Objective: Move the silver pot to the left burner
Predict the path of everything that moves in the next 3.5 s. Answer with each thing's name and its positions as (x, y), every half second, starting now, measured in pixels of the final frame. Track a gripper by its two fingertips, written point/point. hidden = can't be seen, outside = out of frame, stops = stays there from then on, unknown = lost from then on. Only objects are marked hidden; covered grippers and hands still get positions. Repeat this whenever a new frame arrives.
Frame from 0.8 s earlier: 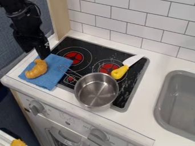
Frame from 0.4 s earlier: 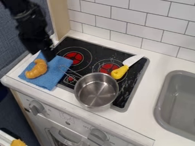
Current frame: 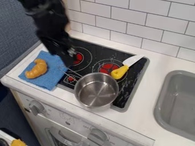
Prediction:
silver pot: (95, 91) (95, 91) (95, 91) (94, 91) (93, 91) (89, 68) (88, 45) (91, 43)
black robot gripper: (67, 66)/(70, 65) (89, 85)/(102, 95) (103, 98)/(120, 112) (106, 102)/(117, 111) (109, 106)/(114, 110) (107, 82)/(110, 84) (103, 56)/(106, 58) (105, 53)/(108, 55)

